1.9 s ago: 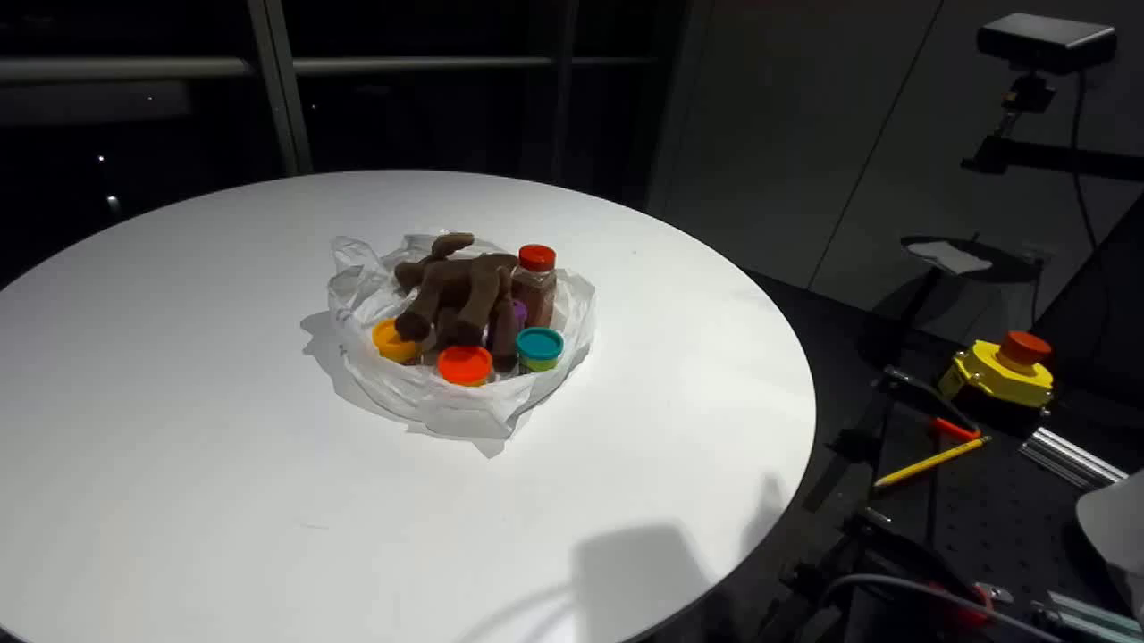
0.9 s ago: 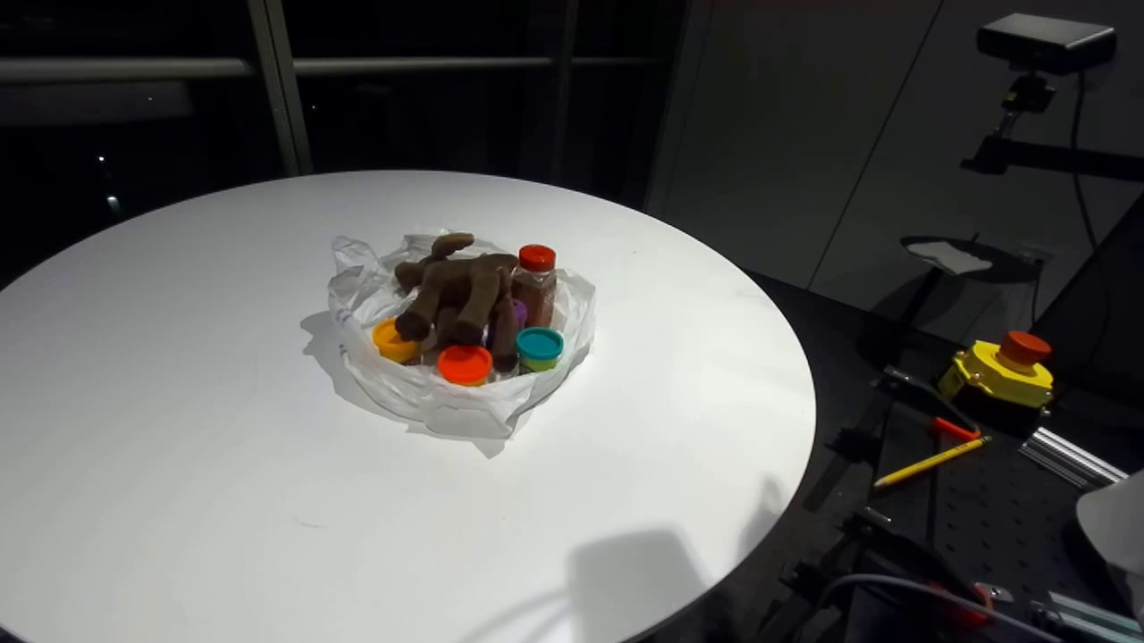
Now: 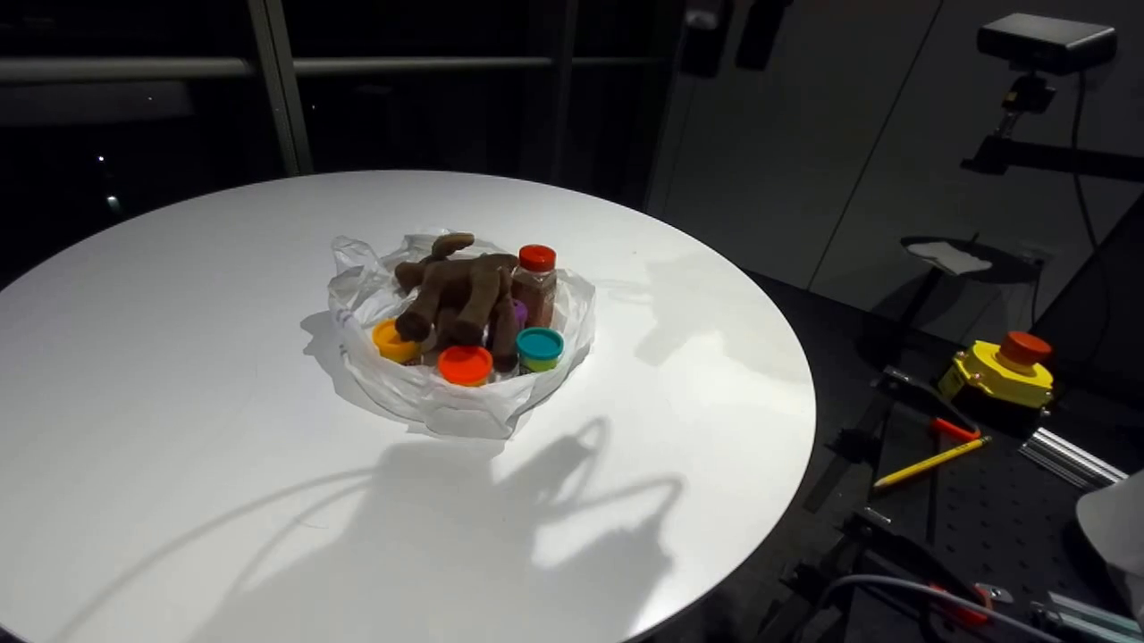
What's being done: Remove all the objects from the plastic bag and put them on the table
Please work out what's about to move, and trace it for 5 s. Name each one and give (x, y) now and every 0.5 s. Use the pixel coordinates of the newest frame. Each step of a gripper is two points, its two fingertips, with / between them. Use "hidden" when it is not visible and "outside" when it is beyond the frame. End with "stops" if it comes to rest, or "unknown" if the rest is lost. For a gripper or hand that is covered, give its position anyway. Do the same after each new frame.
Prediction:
brown plush moose: (459, 293) (459, 293) (459, 293) (459, 293) (461, 297) (453, 258) (493, 148) (628, 150) (660, 220) (654, 267) (645, 284)
gripper: (750, 65)/(703, 74) (600, 178)/(533, 198) (550, 242)/(486, 265) (516, 261)/(453, 285) (508, 278)/(469, 295) (478, 250)/(466, 254) (513, 121)/(503, 121) (668, 127)/(660, 127) (686, 206)/(678, 207) (679, 249)/(657, 255) (687, 173)/(629, 178)

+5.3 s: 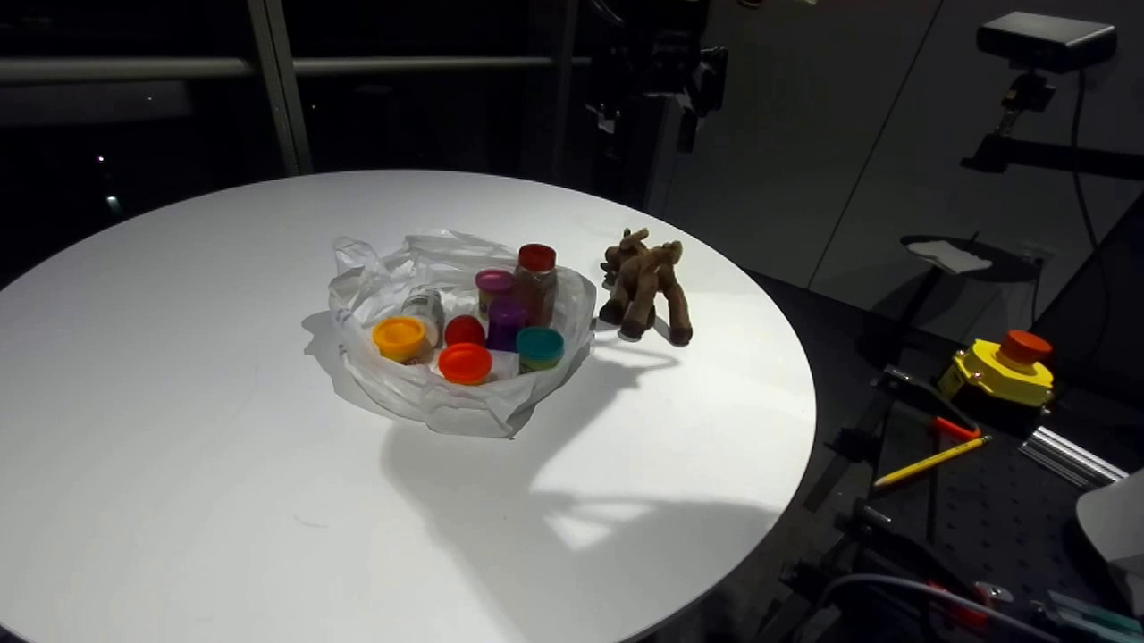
spice bottle with red cap: (533, 289) (533, 289) (533, 289) (533, 289) (533, 289) (533, 289) (535, 287) (547, 260) (561, 225) (569, 207) (566, 221)
gripper: (683, 152)/(617, 157) (687, 161)/(623, 167) (662, 189)/(606, 205) (596, 206)/(551, 228) (559, 220)/(523, 240) (559, 254)/(525, 276) (547, 266)/(529, 278) (558, 226)/(535, 235) (590, 153)/(563, 154) (583, 212)/(557, 216) (580, 211)/(543, 216)

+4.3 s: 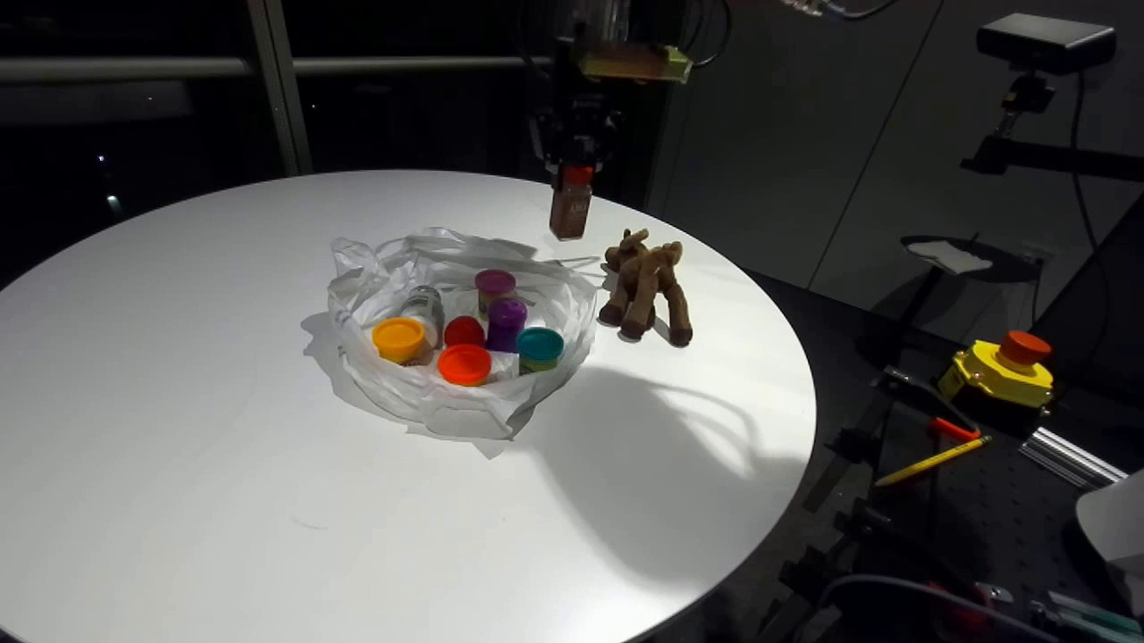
spice bottle with red cap: (570, 202) (567, 216) (564, 230) stops
play-dough tub with pink lid: (495, 295) (495, 295) (495, 295) (495, 295) (495, 295) (496, 295) (496, 295) (496, 291) (507, 258) (543, 219) (579, 242)
gripper: (587, 187)/(560, 189) (577, 220)/(550, 224) (577, 175)/(524, 179) (542, 183)/(475, 183) (521, 248)/(446, 251) (528, 275)/(458, 273) (538, 291)/(471, 290) (518, 301)/(480, 300) (521, 271)/(482, 269) (579, 208)/(539, 205) (612, 244)/(577, 244)

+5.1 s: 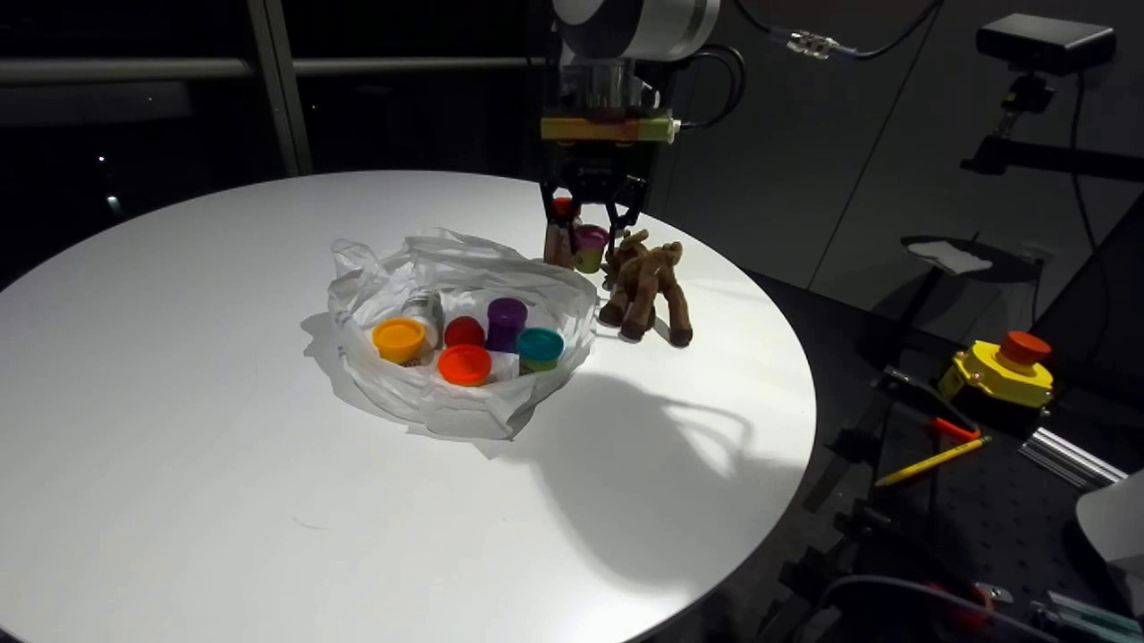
purple toy shaker: (506, 325) (506, 325) (506, 325) (506, 325) (506, 325) (506, 325) (507, 324) (510, 320) (515, 308) (551, 266) (619, 277)
gripper: (610, 254)/(577, 254) (609, 269)/(572, 270) (608, 233)/(547, 236) (570, 218)/(496, 228) (549, 263)/(481, 280) (542, 290)/(478, 308) (541, 304)/(478, 324) (531, 317)/(498, 327) (539, 302)/(506, 312) (571, 251)/(532, 259) (653, 274)/(614, 281)

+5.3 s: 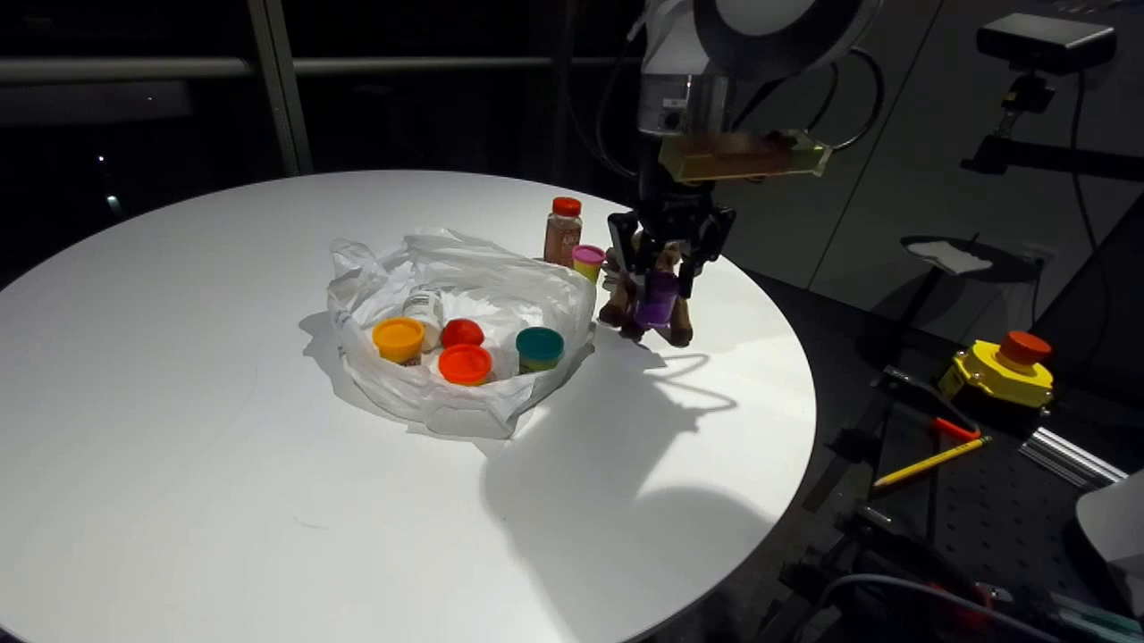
purple toy shaker: (656, 300) (668, 338) stops
play-dough tub with teal lid: (538, 355) (538, 355) (538, 355) (538, 355) (538, 355) (538, 355) (538, 355) (538, 355) (538, 355) (538, 344) (555, 300)
gripper: (681, 295)/(646, 301) (692, 334)/(660, 341) (688, 335)/(654, 342) (689, 310)/(628, 323) (652, 243)/(586, 254) (603, 244)/(546, 273) (567, 292)/(518, 330) (559, 312)/(511, 350) (562, 330)/(518, 368) (553, 340)/(528, 362) (566, 270)/(534, 287)

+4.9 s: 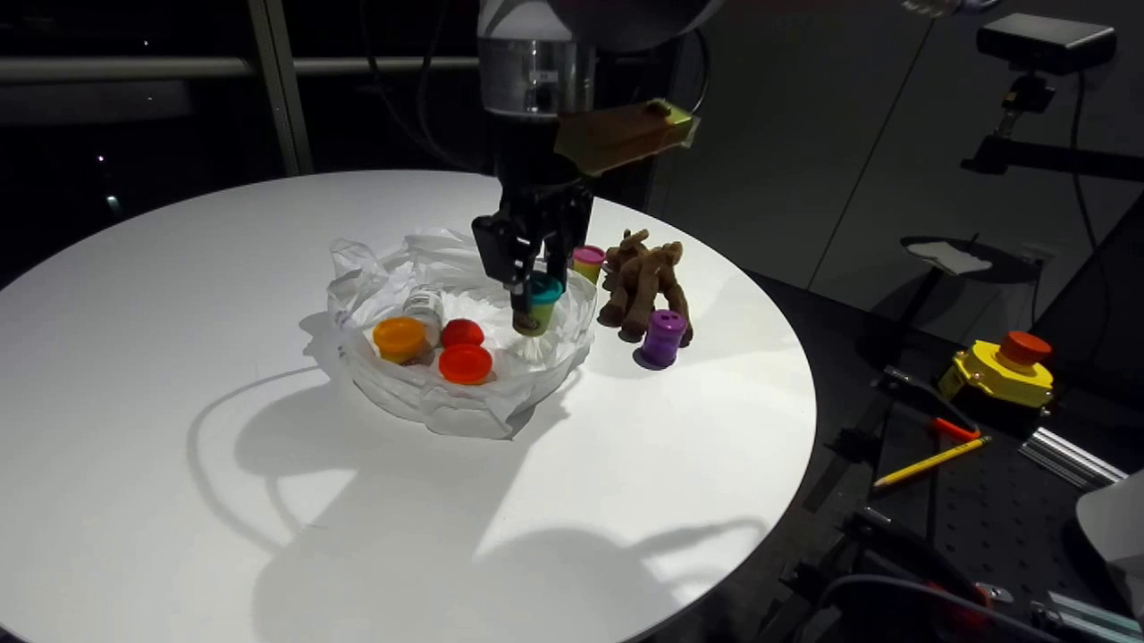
play-dough tub with teal lid: (536, 304) (607, 289) (638, 329) (646, 359) (643, 373) stops
gripper: (555, 289)/(524, 308) (625, 269)/(594, 287) (658, 307)/(628, 325) (670, 360)/(642, 379) (652, 327)/(601, 353) (607, 253)/(551, 286) (548, 275)/(487, 310) (507, 319)/(426, 332) (502, 341)/(417, 345) (498, 354)/(409, 358) (493, 347)/(403, 348)

